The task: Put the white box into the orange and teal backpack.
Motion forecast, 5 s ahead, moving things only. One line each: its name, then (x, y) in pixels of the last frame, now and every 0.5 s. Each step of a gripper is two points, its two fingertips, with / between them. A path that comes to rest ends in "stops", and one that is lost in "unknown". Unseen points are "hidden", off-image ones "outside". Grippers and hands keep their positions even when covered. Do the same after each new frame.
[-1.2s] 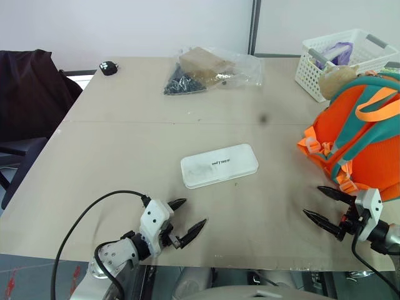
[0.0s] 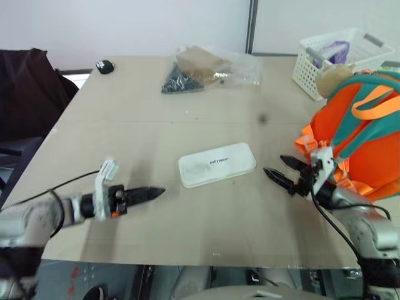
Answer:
white flat box: (217, 165) (208, 166) (205, 165) (200, 163) (196, 157) (196, 155) (186, 146) (177, 121) (186, 104) (200, 96) (197, 97)
orange and teal backpack: (362, 134) (357, 132) (356, 131) (355, 131) (355, 128) (351, 122) (327, 114) (285, 107) (289, 106) (289, 109) (288, 111)
tan plush keychain: (335, 81) (327, 79) (325, 78) (325, 78) (325, 78) (328, 74) (300, 75) (232, 81) (240, 74) (236, 80) (235, 97)
left gripper: (166, 189)/(162, 190) (184, 171)/(180, 173) (192, 168)/(187, 171) (192, 166)/(188, 169) (189, 163)/(186, 166) (190, 161)/(187, 165) (180, 154)/(178, 158) (171, 132)/(169, 138) (182, 116)/(178, 121) (196, 107)/(191, 111) (191, 109)/(187, 113)
right gripper: (263, 168)/(279, 156) (246, 159)/(251, 154) (243, 158)/(244, 155) (267, 161)/(283, 154) (313, 134)/(339, 130) (334, 82)/(339, 92) (317, 74)/(322, 83) (276, 79)/(282, 87) (275, 82)/(281, 90) (275, 87)/(281, 94) (274, 96)/(280, 102)

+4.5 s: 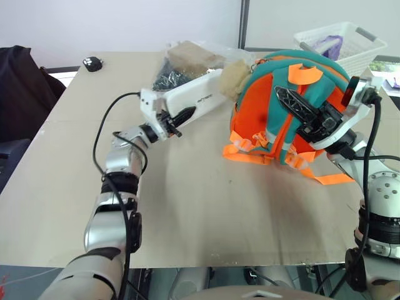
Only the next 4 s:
orange and teal backpack: (289, 109) (288, 111) (288, 113) (290, 112) (289, 112) (286, 113) (283, 115) stops
tan plush keychain: (236, 80) (235, 97) (236, 108) (240, 110) (240, 110) (236, 108) (225, 116) (208, 135) (210, 138)
left gripper: (196, 107)/(191, 111) (191, 109)/(187, 113) (203, 108)/(199, 111) (242, 102)/(237, 102) (245, 97)/(238, 91) (226, 103)/(215, 91) (230, 124)/(221, 113) (207, 140)/(201, 135) (198, 155)/(185, 147)
right gripper: (275, 87)/(281, 94) (274, 96)/(280, 102) (272, 101)/(278, 107) (268, 98)/(275, 104) (265, 99)/(272, 105) (262, 102)/(269, 108) (261, 104)/(268, 110) (262, 108)/(270, 113) (273, 140)/(292, 133)

